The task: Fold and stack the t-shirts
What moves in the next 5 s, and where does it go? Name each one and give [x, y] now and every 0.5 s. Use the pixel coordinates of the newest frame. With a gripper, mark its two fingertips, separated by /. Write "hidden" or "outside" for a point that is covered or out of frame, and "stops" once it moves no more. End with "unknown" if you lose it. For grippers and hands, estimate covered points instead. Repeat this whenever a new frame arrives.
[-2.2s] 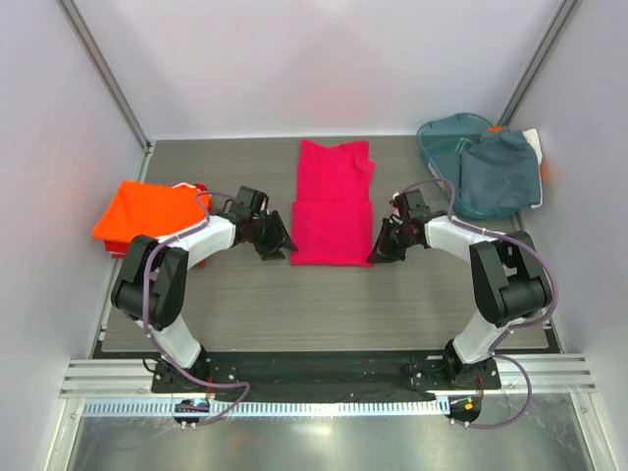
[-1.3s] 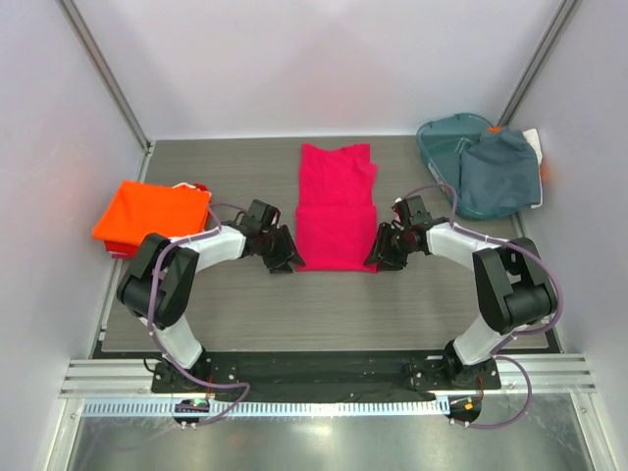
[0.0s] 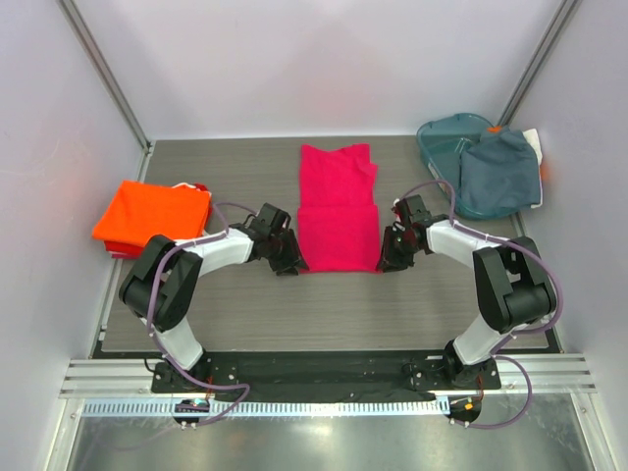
pink t-shirt: [339, 209] [339, 209] [337, 214] [336, 238] [337, 250] [336, 243] [334, 239] [334, 240] [334, 243] [337, 253] [340, 263]
robot's left gripper: [299, 272]/[307, 268] [303, 272]/[306, 270] [300, 274]/[300, 274] [301, 300]/[301, 300] [300, 309]/[300, 309] [293, 273]/[293, 273] [288, 234]/[288, 234] [287, 218]/[287, 218] [283, 253]/[283, 253] [297, 304]/[297, 304] [315, 335]/[315, 335]
robot's right gripper: [378, 269]/[382, 270] [377, 270]/[378, 270] [378, 271]/[379, 271] [386, 280]/[387, 280] [396, 287]/[397, 287] [393, 254]/[394, 255] [385, 224]/[386, 224] [379, 207]/[380, 207] [384, 230]/[385, 230] [395, 283]/[396, 284] [403, 290]/[403, 290]

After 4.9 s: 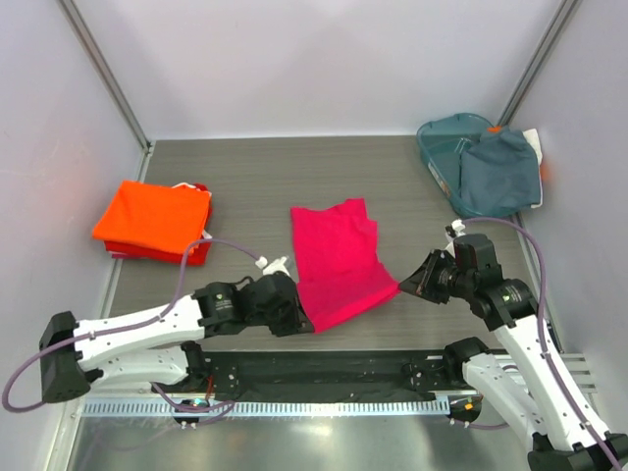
pink t-shirt: [339, 263] [341, 264] [342, 266] [341, 261] [342, 258] [340, 252] [335, 234] stops
robot's left gripper: [313, 328]/[313, 328] [322, 344]/[322, 344] [318, 325]/[318, 325] [308, 303]/[308, 303] [301, 277]/[301, 277] [295, 242]/[295, 242] [286, 213]/[296, 205] [271, 228]/[293, 213] [282, 233]/[298, 222] [289, 220]/[305, 209] [293, 221]/[303, 215]
robot's right gripper: [401, 286]/[402, 286] [409, 299]/[409, 299] [414, 288]/[415, 289] [409, 270]/[409, 270] [398, 247]/[399, 247] [383, 212]/[384, 212] [359, 183]/[373, 192] [360, 188]/[379, 198] [358, 211]/[372, 219] [362, 231]/[381, 240] [356, 202]/[370, 208]

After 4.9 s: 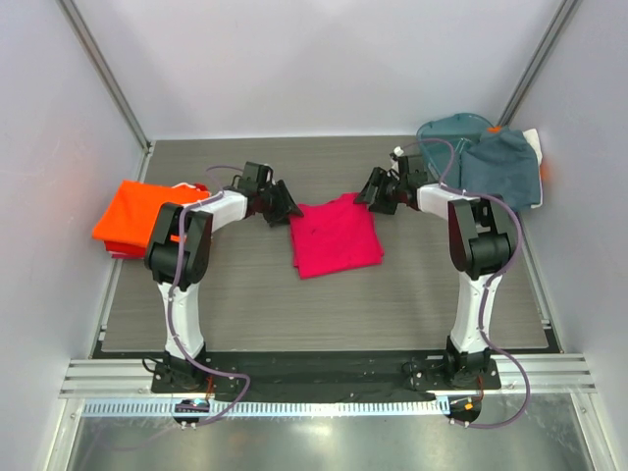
pink t-shirt: [336, 236] [336, 234] [335, 232] [335, 232] [333, 232] [333, 232] [333, 231] [330, 229] [311, 225] [260, 222] [181, 228]
robot's left gripper: [293, 221]/[303, 215] [295, 216]/[305, 210] [297, 211]/[308, 204] [293, 212]/[308, 201] [289, 213]/[306, 202] [284, 217]/[301, 207] [288, 214]/[300, 207] [300, 205]/[301, 204] [282, 199]/[282, 199] [210, 190]/[211, 189] [120, 194]/[120, 193]
robot's right gripper: [356, 202]/[370, 209] [352, 197]/[367, 205] [358, 202]/[370, 209] [364, 205]/[377, 213] [368, 208]/[378, 214] [362, 206]/[372, 212] [358, 205]/[367, 210] [355, 206]/[356, 207] [348, 213]/[348, 214] [296, 199]/[297, 199] [213, 205]/[214, 205]

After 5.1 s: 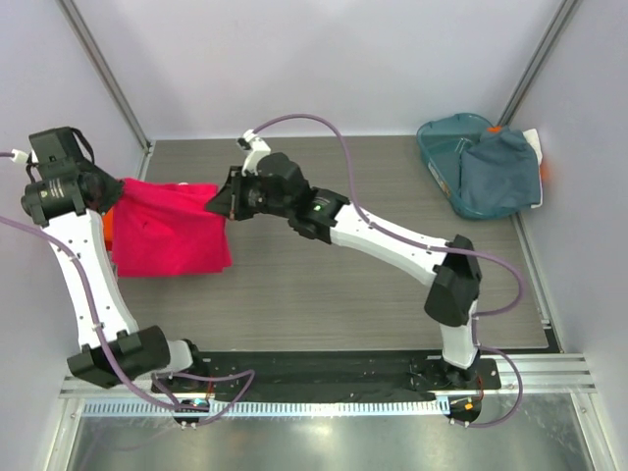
pink t-shirt: [170, 229] [146, 220] [154, 210] [146, 210] stops
robot's left gripper: [117, 195]/[117, 194] [95, 188]/[95, 187] [104, 179]/[105, 179] [98, 174]/[98, 174] [94, 175]/[94, 174] [98, 169]/[98, 169] [89, 176]/[96, 146] [109, 180]/[121, 152] [169, 189]/[193, 177] [171, 197]/[193, 195] [173, 202]/[186, 201]
robot's right gripper: [209, 206]/[210, 205] [187, 207]/[187, 207] [191, 190]/[191, 190] [188, 196]/[189, 196] [182, 198]/[182, 198] [182, 196]/[182, 196] [188, 201]/[214, 200] [222, 211]/[235, 209] [283, 183]/[293, 186] [292, 173]/[299, 177] [279, 180]/[282, 182]

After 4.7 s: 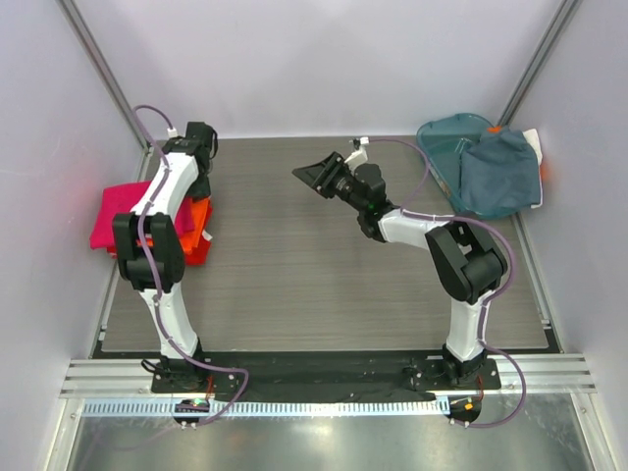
robot's left gripper: [172, 202]/[193, 200] [172, 202]/[184, 202] [179, 204]/[179, 204] [177, 204]/[177, 204] [176, 210]/[182, 211] [181, 211]/[200, 211] [175, 213]/[175, 213] [195, 218]/[195, 218] [210, 213]/[211, 213] [255, 244]/[267, 242] [245, 270]/[273, 271]
robot's right gripper: [293, 172]/[299, 177] [258, 192]/[261, 194] [241, 203]/[244, 205] [243, 201]/[246, 203] [245, 199]/[247, 201] [246, 198]/[249, 200] [248, 197]/[250, 199] [248, 196]/[250, 198] [278, 203]/[282, 205] [364, 197]/[383, 201] [415, 249]/[445, 259]

